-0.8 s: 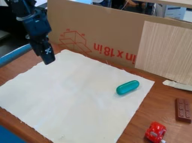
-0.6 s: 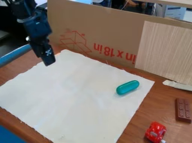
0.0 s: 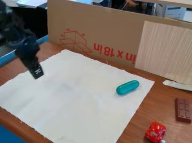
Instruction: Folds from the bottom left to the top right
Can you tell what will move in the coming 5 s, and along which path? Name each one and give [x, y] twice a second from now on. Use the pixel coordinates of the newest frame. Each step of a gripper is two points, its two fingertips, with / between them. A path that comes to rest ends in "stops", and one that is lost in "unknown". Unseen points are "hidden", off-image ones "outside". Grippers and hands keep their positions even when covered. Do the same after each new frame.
white cloth: [73, 97] [73, 97] [73, 97] [73, 97] [73, 97] [72, 97] [79, 97] [88, 99] [96, 100] [101, 97] [106, 94]
black robot gripper: [39, 77]/[33, 70] [22, 88]/[16, 81] [13, 92]/[5, 84] [12, 97]/[4, 88] [9, 98]/[5, 93] [4, 88]/[2, 86] [32, 83]/[29, 82] [70, 80]/[66, 79] [104, 75]/[101, 76] [123, 75]/[120, 75] [136, 70]/[131, 71]

